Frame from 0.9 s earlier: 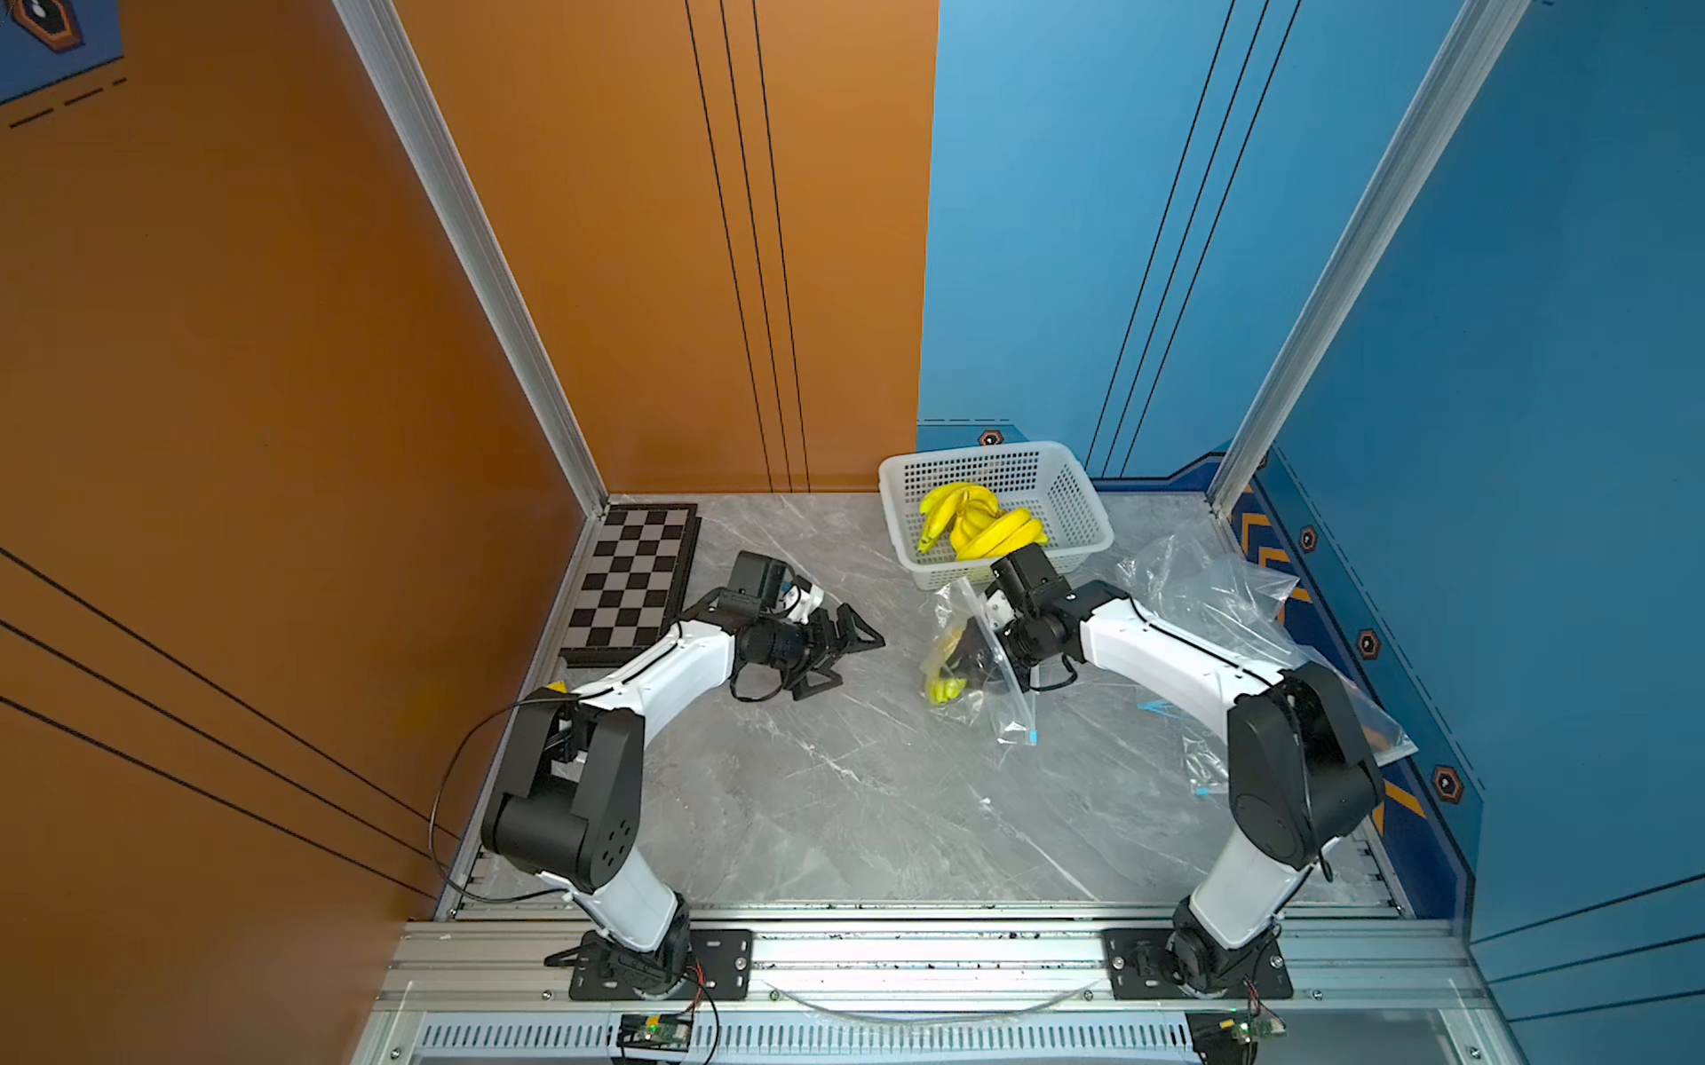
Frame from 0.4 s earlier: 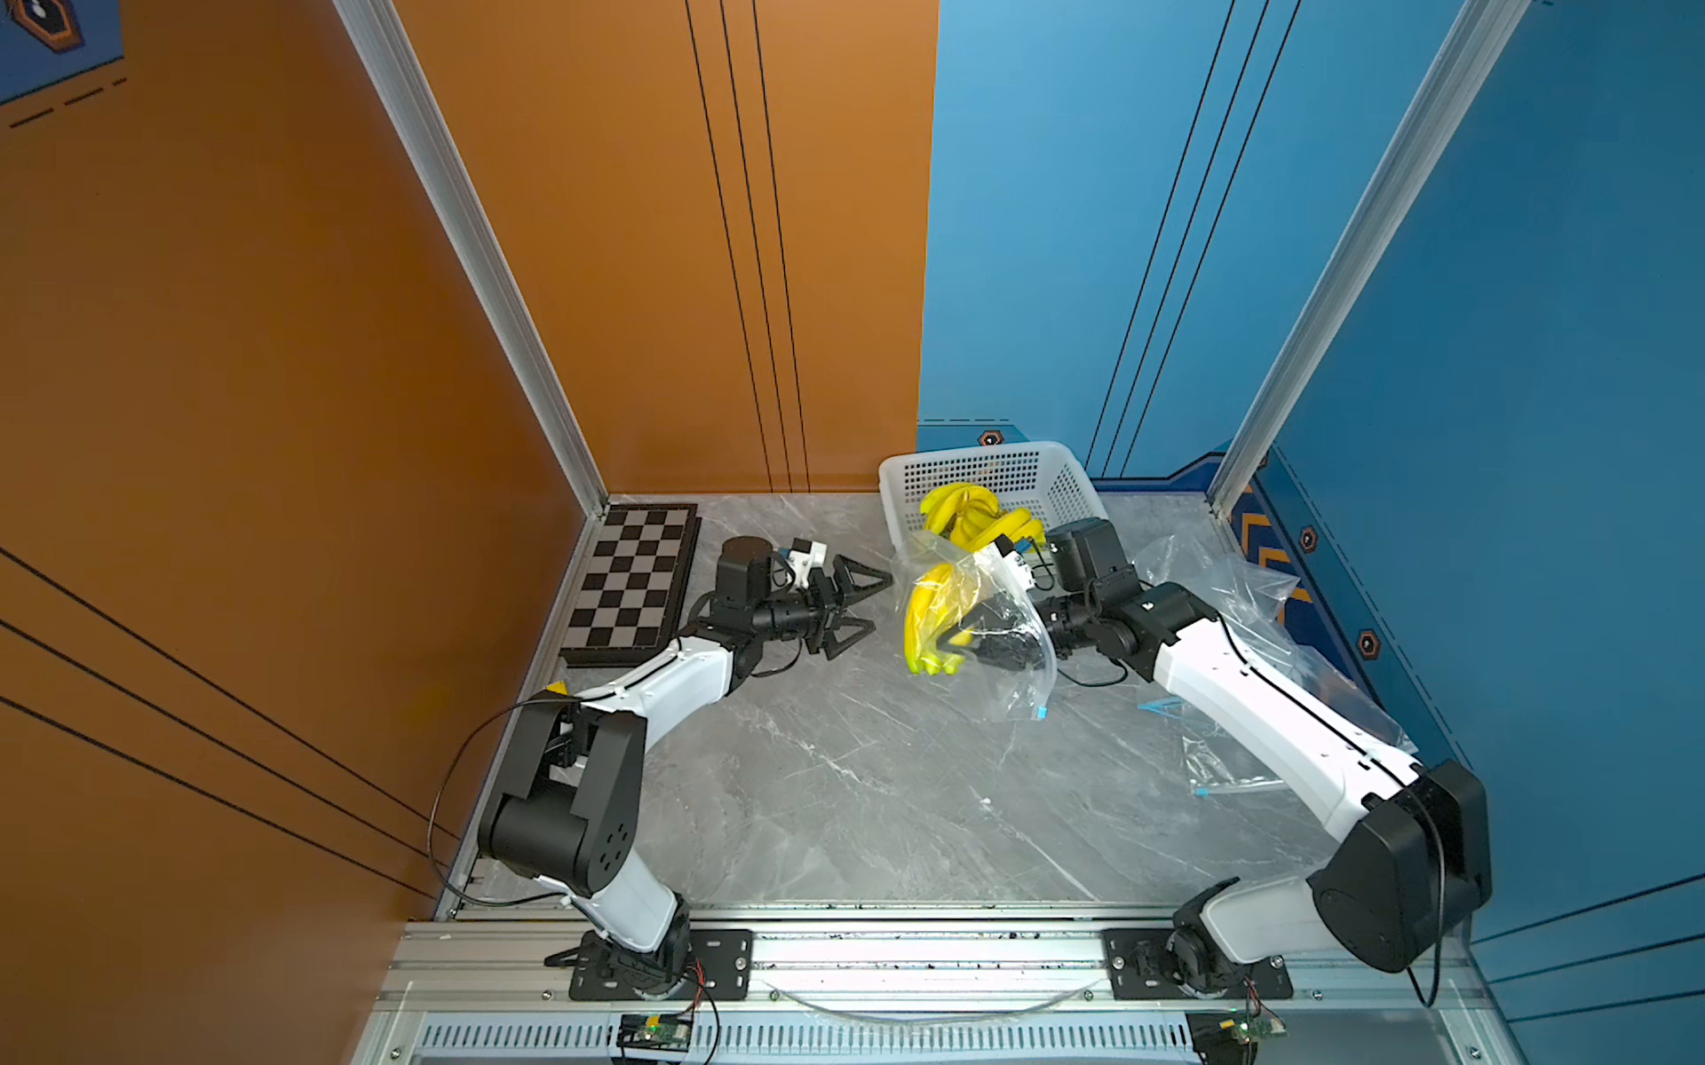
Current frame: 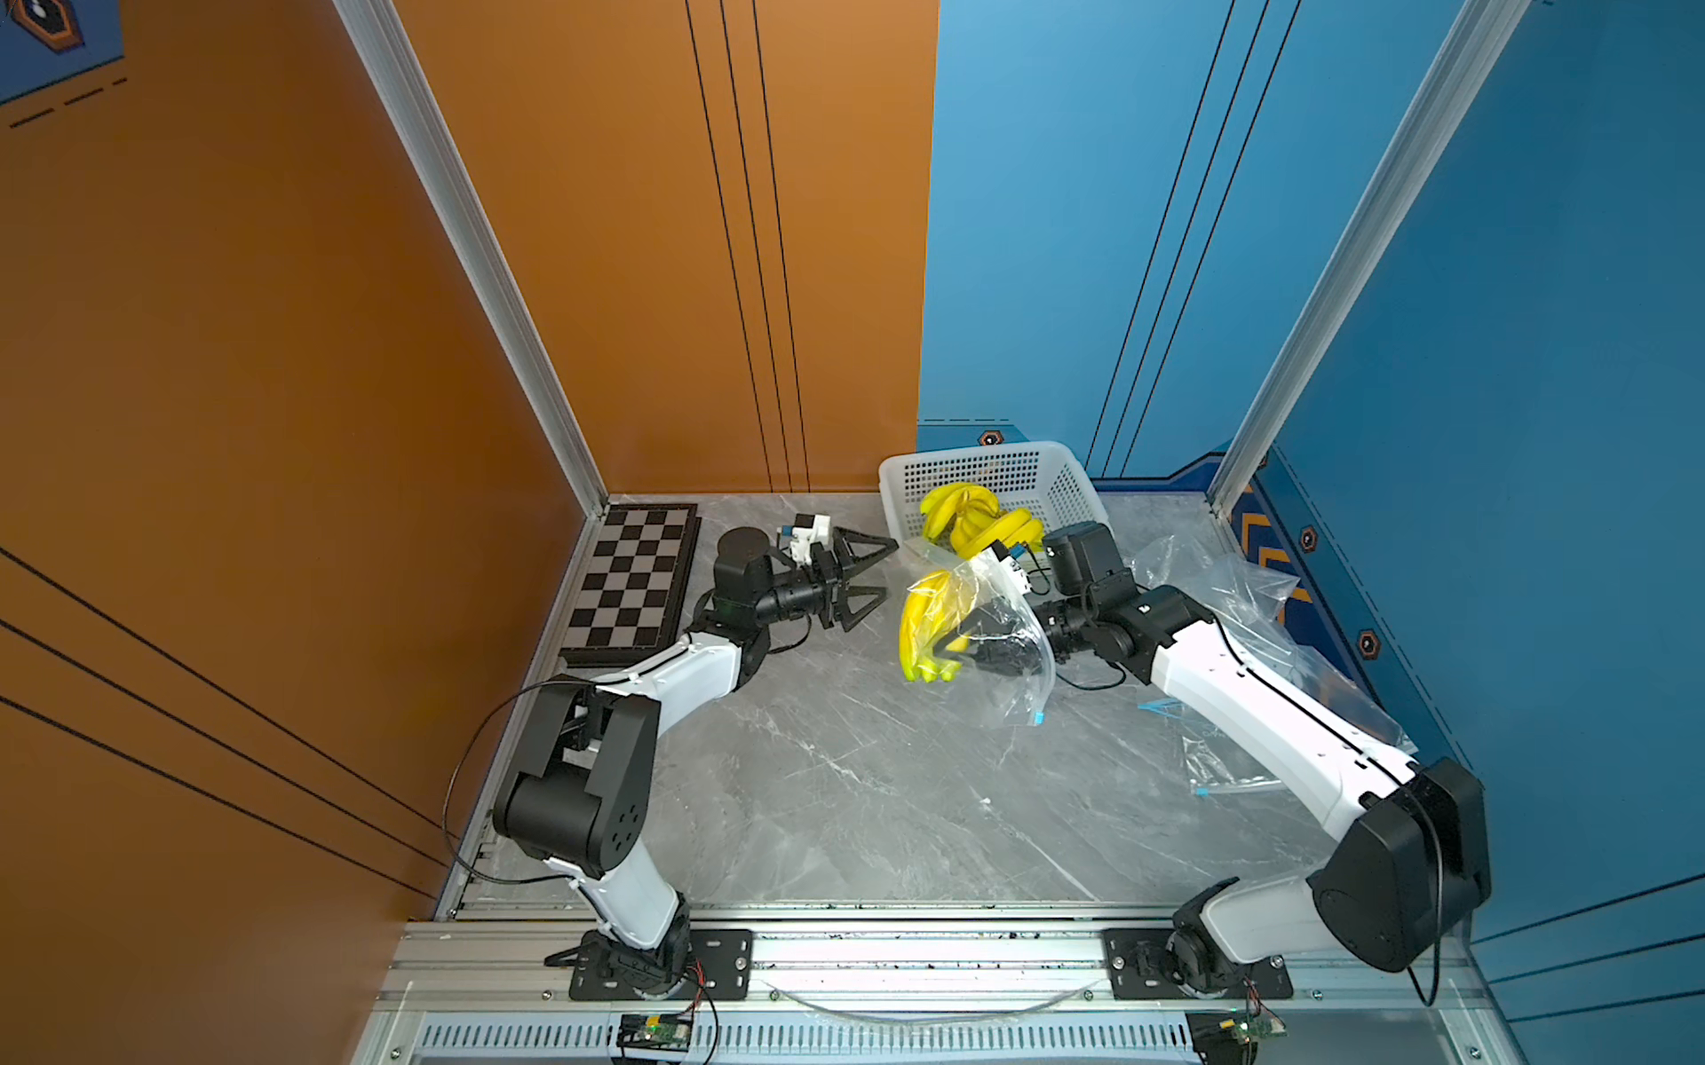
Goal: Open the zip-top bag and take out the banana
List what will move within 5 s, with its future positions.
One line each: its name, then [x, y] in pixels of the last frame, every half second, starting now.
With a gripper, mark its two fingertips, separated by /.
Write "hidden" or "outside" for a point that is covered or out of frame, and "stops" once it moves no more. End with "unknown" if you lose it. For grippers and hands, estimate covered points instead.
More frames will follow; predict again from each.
yellow banana bunch: [932, 626] [924, 631] [940, 634] [943, 660] [968, 595] [992, 529] [1028, 501] [1039, 509] [1026, 487] stops
clear zip-top bag: [978, 636] [967, 639] [903, 620] [844, 628] [859, 656] [873, 684] [908, 711] [954, 727] stops
robot's left gripper: [890, 591]/[897, 546] [902, 578]/[903, 577] [818, 582]/[818, 580] [766, 595]/[766, 594] [746, 606]/[746, 605] [762, 619]/[762, 618] [810, 655]/[810, 654] [853, 649]/[858, 627] [798, 593]/[823, 550] [695, 616]/[752, 590] [656, 657]/[715, 633]
robot's right gripper: [935, 651]/[946, 656] [929, 653]/[940, 659] [950, 648]/[960, 655] [959, 659]/[968, 668] [953, 668]/[960, 679] [965, 554]/[965, 569] [1035, 494]/[1041, 508] [1035, 480]/[1063, 522] [1071, 467]/[1109, 508] [1104, 629]/[1165, 646] [1091, 636]/[1153, 640]

